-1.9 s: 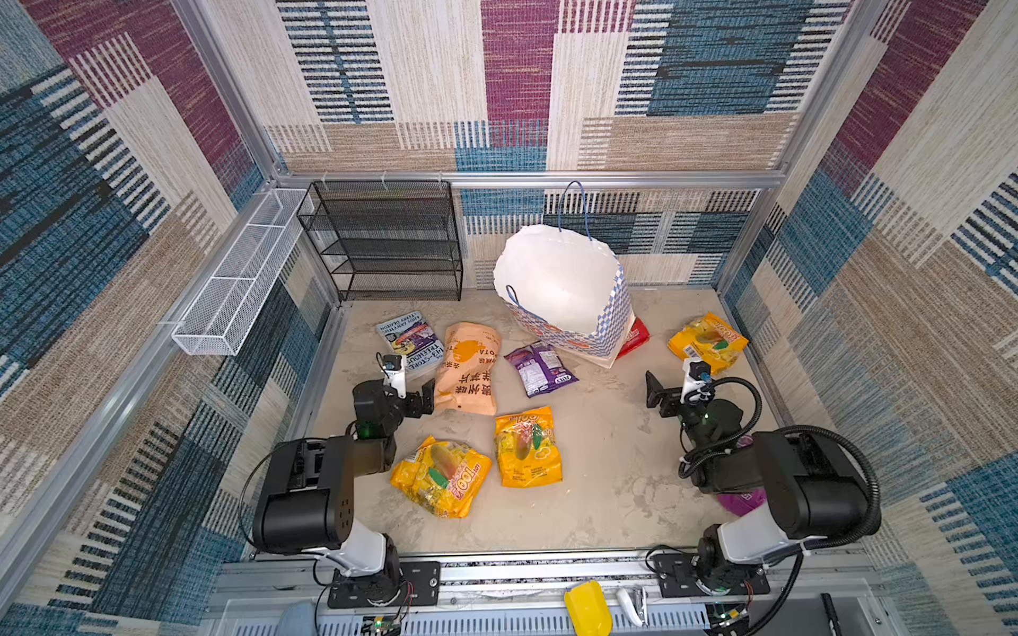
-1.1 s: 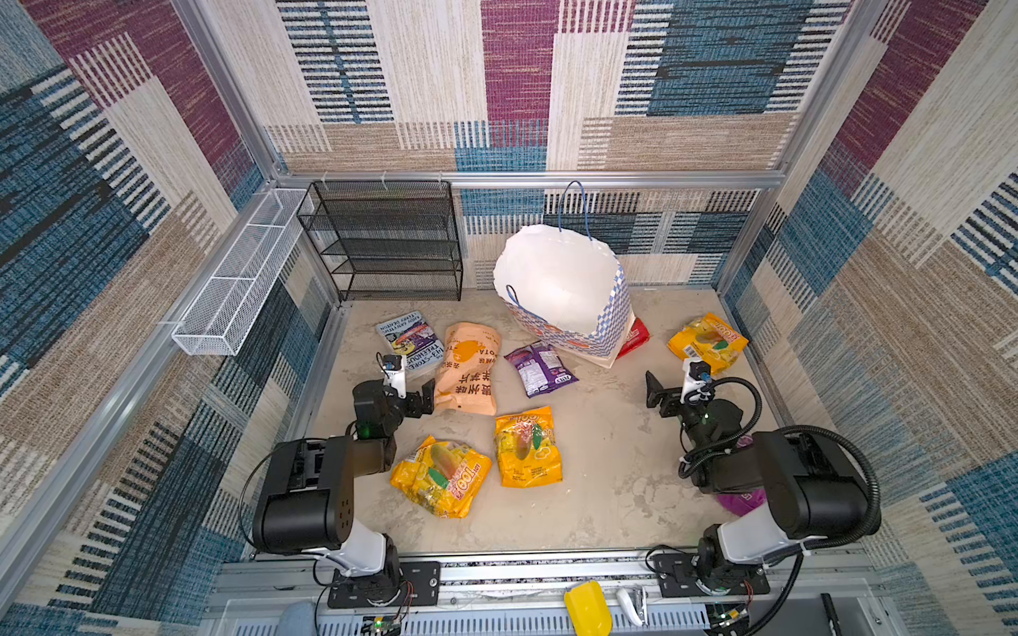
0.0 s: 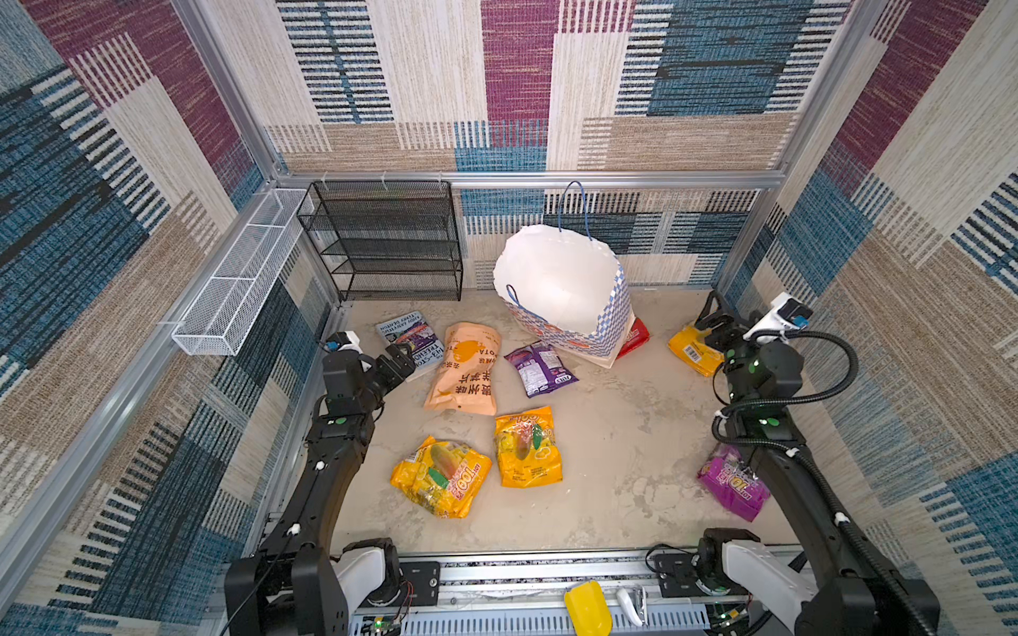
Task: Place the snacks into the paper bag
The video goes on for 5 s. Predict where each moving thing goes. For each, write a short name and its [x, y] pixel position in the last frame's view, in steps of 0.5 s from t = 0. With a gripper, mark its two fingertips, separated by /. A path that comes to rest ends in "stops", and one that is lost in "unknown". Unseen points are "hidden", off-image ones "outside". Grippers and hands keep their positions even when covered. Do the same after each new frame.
blue checkered paper bag: [566, 294] [566, 294] [566, 294] [566, 294] [562, 303] [555, 317] [548, 330] [535, 342] stops
robot's left gripper: [379, 369]/[408, 346] [415, 361]/[435, 347] [411, 399]/[441, 393] [409, 410]/[441, 404] [410, 411]/[442, 406] [410, 412]/[442, 407] [411, 412]/[444, 409] [450, 401]/[470, 383] [476, 355]/[484, 334] [487, 334]/[494, 314] [487, 321]/[495, 301]
robot's right gripper: [712, 294]/[750, 312] [690, 240]/[719, 257] [586, 225]/[631, 224] [581, 251]/[621, 240] [593, 254]/[612, 248] [605, 242]/[606, 242] [577, 269]/[622, 259] [546, 349]/[587, 330] [547, 365]/[588, 346] [525, 368]/[563, 345] [516, 373]/[554, 347]

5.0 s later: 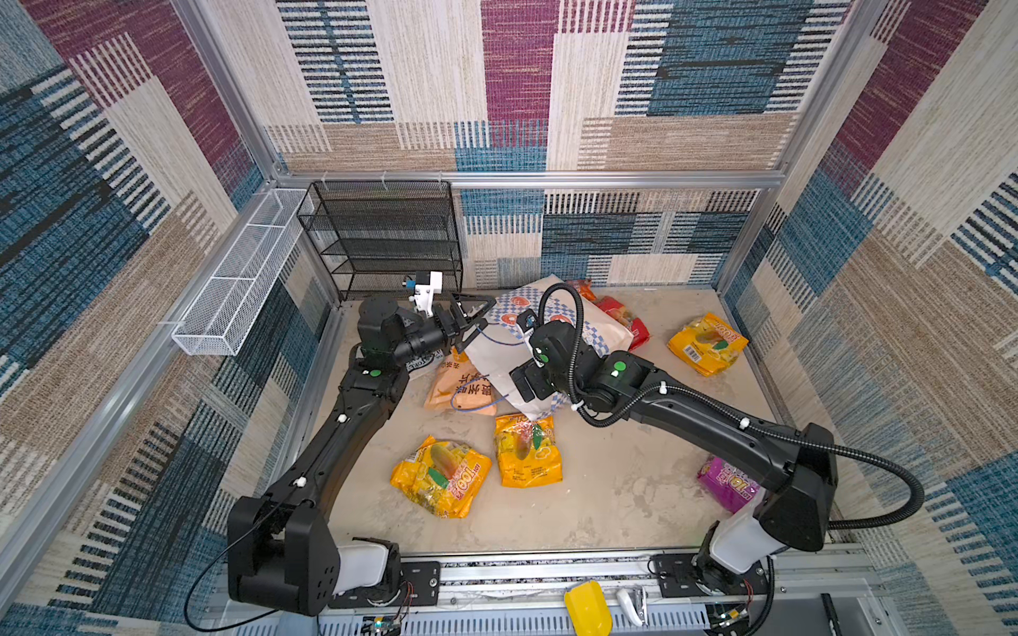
blue checkered paper bag: [541, 343] [533, 342] [533, 342] [533, 342] [533, 342] [533, 341] [532, 339] [525, 338] [521, 338] [542, 366] [590, 380]
robot's left gripper: [487, 321]/[495, 301] [493, 299]/[501, 280] [498, 294]/[506, 274] [497, 292]/[506, 271] [495, 293]/[504, 271] [493, 297]/[503, 275] [489, 300]/[501, 278] [491, 306]/[507, 288] [485, 326]/[500, 315] [443, 391]/[476, 394] [435, 411]/[471, 411]
robot's right gripper: [516, 373]/[554, 347] [516, 360]/[555, 337] [532, 352]/[561, 336] [545, 344]/[569, 332] [543, 341]/[575, 328] [540, 342]/[572, 332] [560, 334]/[563, 333] [565, 316]/[565, 316] [570, 300]/[571, 299] [603, 288]/[603, 288] [666, 331]/[666, 332]

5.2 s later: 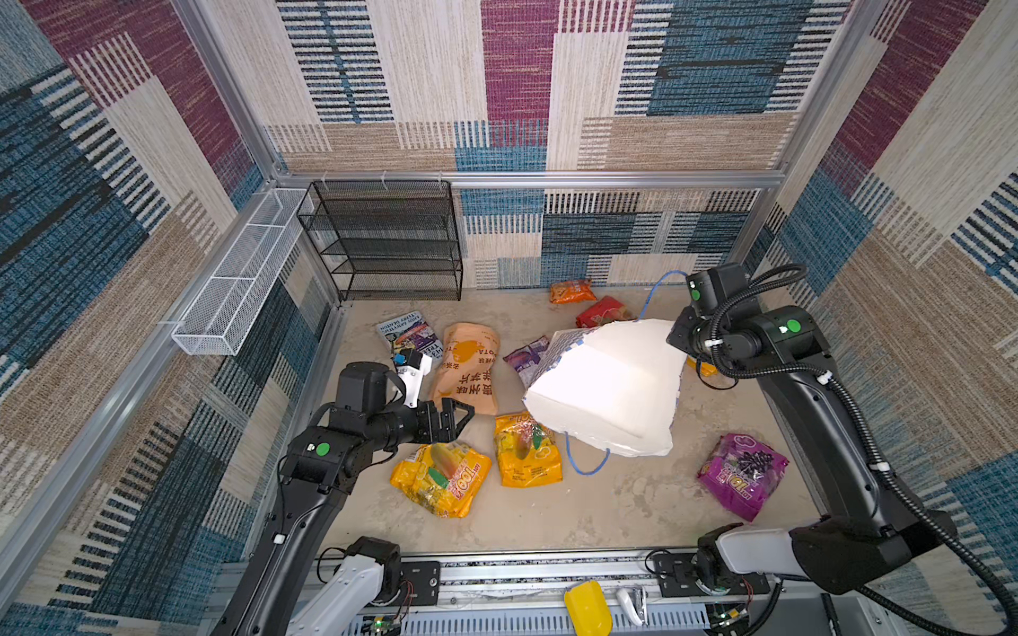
blue checkered paper bag: [606, 385] [630, 380] [632, 382] [633, 384] [633, 385] [633, 385] [633, 384] [638, 381] [640, 378] stops
robot's left gripper: [436, 411]/[473, 411] [445, 404]/[479, 399] [463, 388]/[488, 371] [459, 390]/[483, 373] [452, 396]/[476, 378] [458, 399]/[479, 384] [463, 396]/[480, 387] [461, 400]/[478, 391] [460, 397]/[477, 387] [453, 370]/[477, 348] [438, 359]/[470, 345]
robot's right gripper: [687, 337]/[687, 338] [711, 367]/[711, 367] [694, 356]/[723, 375] [700, 346]/[749, 365] [687, 330]/[730, 337] [697, 334]/[739, 345] [693, 331]/[722, 338] [696, 339]/[710, 342] [705, 337]/[706, 337] [708, 344]/[709, 345] [703, 354]/[704, 354]

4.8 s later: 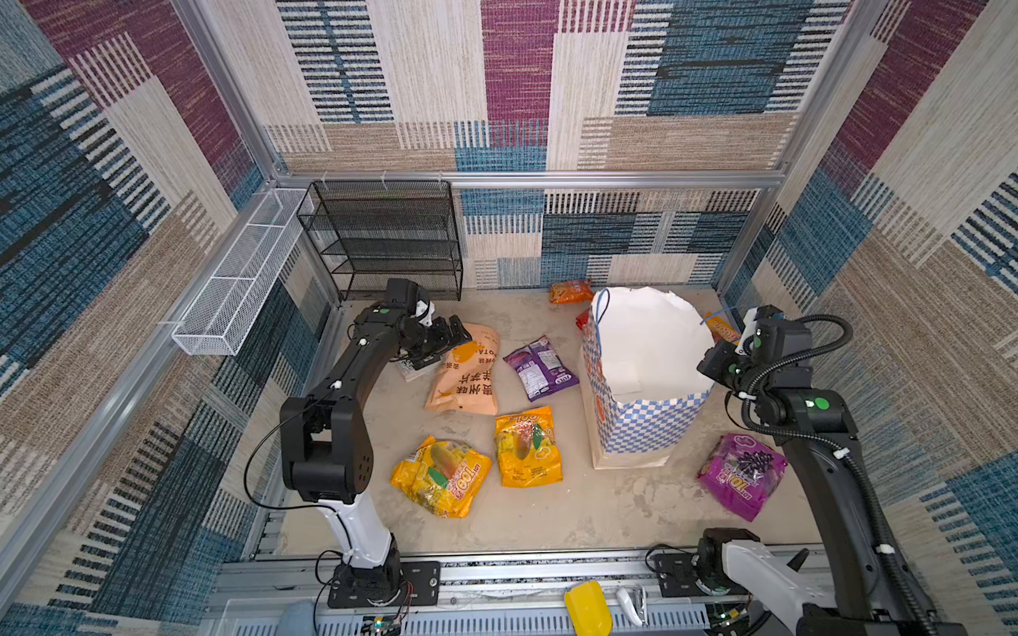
peach-colored potato chip bag: [466, 369] [468, 370] [475, 370] [489, 370] [491, 349] [520, 308] [605, 290] [637, 309] [642, 334] [638, 348] [634, 357]
robot's left gripper: [441, 357]/[471, 339] [442, 359]/[473, 346] [451, 363]/[483, 354] [467, 368]/[480, 364] [475, 347]/[476, 346] [484, 302]/[486, 301] [585, 274]/[588, 274] [629, 303]/[632, 304] [637, 327]/[639, 328] [629, 342]/[631, 343] [620, 351]/[622, 351]
robot's right gripper: [707, 353]/[708, 353] [697, 354]/[698, 355] [695, 356]/[696, 357] [692, 359]/[693, 360] [694, 358]/[695, 359] [695, 358]/[696, 358] [695, 358]/[696, 358] [693, 363]/[693, 363] [693, 364]/[694, 364] [687, 362]/[688, 362] [685, 362]/[685, 363]

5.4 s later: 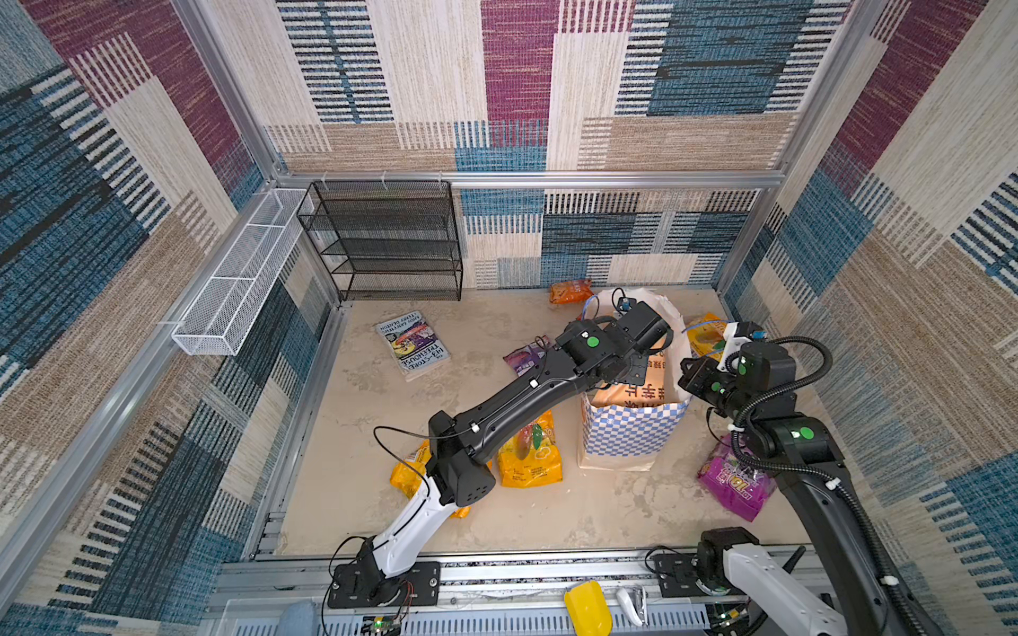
peach-colored potato chip bag: [631, 364] [623, 370] [613, 374] [613, 377] [615, 382] stops
yellow mango candy bag: [442, 475] [442, 475] [442, 475] [442, 475] [442, 475] [442, 475] [442, 475] [443, 468] [443, 456] [442, 445] [442, 445]
robot's left gripper: [622, 363]/[624, 363] [616, 373]/[624, 374] [616, 356]/[666, 362] [634, 332]/[685, 342] [539, 358]/[588, 378] [424, 434]/[470, 425] [442, 493]/[481, 471] [442, 503]/[480, 477] [425, 451]/[464, 428] [406, 475]/[441, 445] [415, 474]/[445, 447]

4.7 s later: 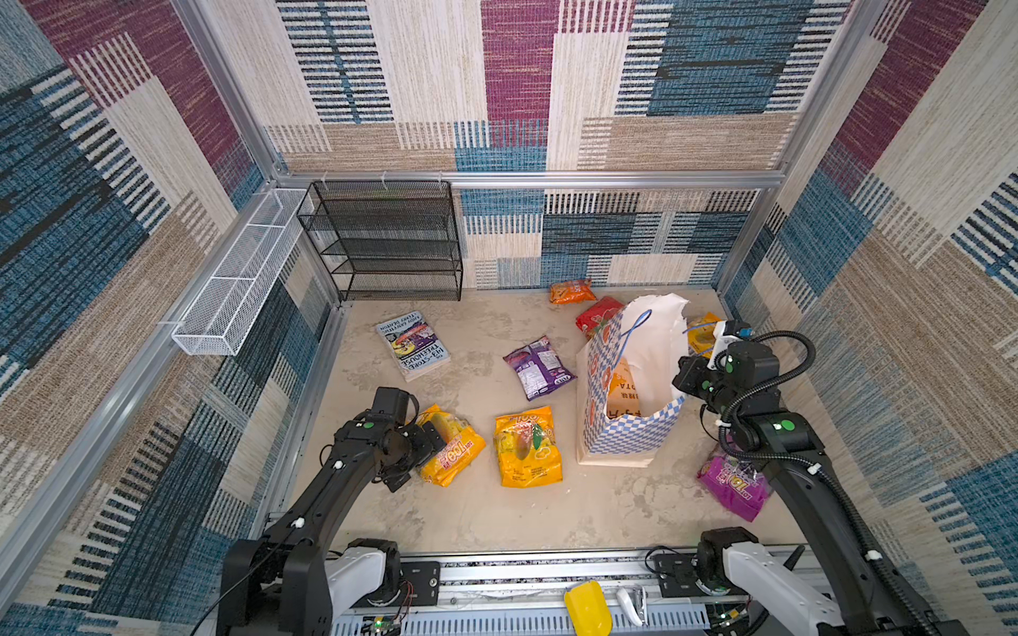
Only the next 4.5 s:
yellow mango candy bag: [442, 445] [443, 444] [447, 442] [444, 439] [443, 421] [485, 359] [552, 305] [638, 309] [646, 324] [630, 345]
robot's left gripper: [410, 475]/[443, 446] [421, 471]/[445, 449] [434, 459]/[443, 450] [434, 452]/[439, 447] [434, 426]/[437, 423] [459, 366]/[463, 363] [538, 313]/[542, 311] [627, 314]/[632, 314] [636, 329]/[641, 329] [622, 347]/[627, 348]

